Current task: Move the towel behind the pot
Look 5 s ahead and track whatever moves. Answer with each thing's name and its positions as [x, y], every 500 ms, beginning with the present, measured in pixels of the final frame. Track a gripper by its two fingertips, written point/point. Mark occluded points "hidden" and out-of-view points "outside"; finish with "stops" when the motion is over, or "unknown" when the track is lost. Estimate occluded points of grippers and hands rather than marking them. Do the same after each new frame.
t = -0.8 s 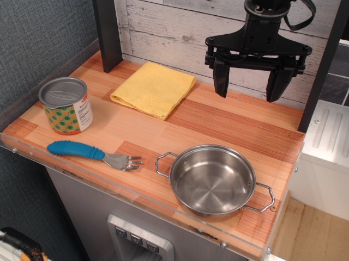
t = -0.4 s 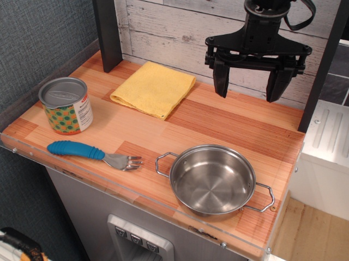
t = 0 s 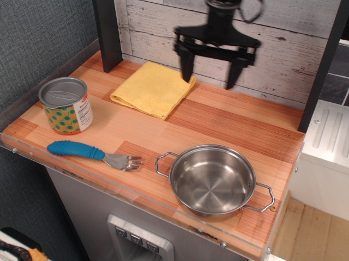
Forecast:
yellow towel: [154, 89] [154, 89] [154, 89] [156, 90] [168, 93] [181, 97] [202, 107] [226, 119] [245, 126] [251, 128] [252, 130]
black robot gripper: [187, 82]/[228, 89] [158, 75]/[186, 85] [133, 79]/[140, 82] [138, 88]/[142, 90] [149, 94]/[154, 96] [161, 100]/[166, 102] [181, 110]/[186, 112] [204, 121]/[209, 123] [223, 129]/[228, 131] [229, 133]/[234, 135] [227, 129]/[239, 133]

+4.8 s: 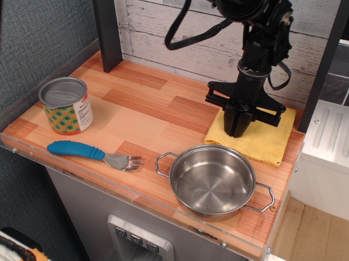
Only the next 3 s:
black robot gripper: [230, 135]/[236, 137] [223, 119]/[245, 126] [216, 103]/[254, 115] [191, 83]/[232, 94] [143, 51]/[183, 60] [89, 39]/[124, 49] [58, 30]/[93, 44]

